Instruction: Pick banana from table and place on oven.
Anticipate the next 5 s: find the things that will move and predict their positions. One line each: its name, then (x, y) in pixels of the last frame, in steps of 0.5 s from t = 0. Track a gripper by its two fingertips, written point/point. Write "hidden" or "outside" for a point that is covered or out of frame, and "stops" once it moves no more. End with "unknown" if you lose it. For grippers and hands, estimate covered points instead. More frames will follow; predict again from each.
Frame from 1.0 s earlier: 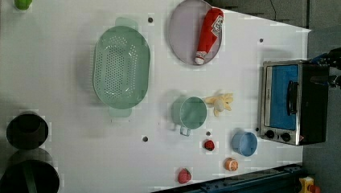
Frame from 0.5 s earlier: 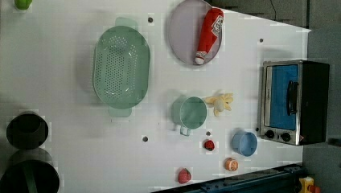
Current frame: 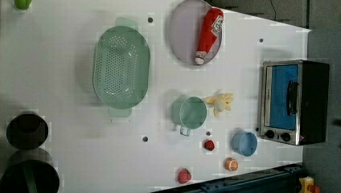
yellow plush peeled banana: (220, 103) (220, 103) (220, 103) (220, 103) (222, 102) (223, 101) (246, 99) (303, 96) (326, 99) (331, 104) (331, 102)
black two-finger gripper: outside outside (241, 92)/(253, 110) (217, 99)/(230, 116) (214, 103)/(223, 113) (217, 104)/(224, 111) (240, 103)/(246, 109) (294, 99)/(301, 107) (320, 101)/(326, 110) (326, 106)/(333, 114) (327, 103)/(334, 111)

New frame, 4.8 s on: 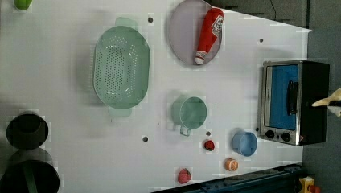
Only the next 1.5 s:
yellow plush peeled banana: (333, 102) (329, 101) (322, 101) (319, 102)
black two-finger gripper: (328, 103)/(335, 111) (324, 103)/(332, 111) (324, 99)/(334, 110) (329, 94)/(339, 108)

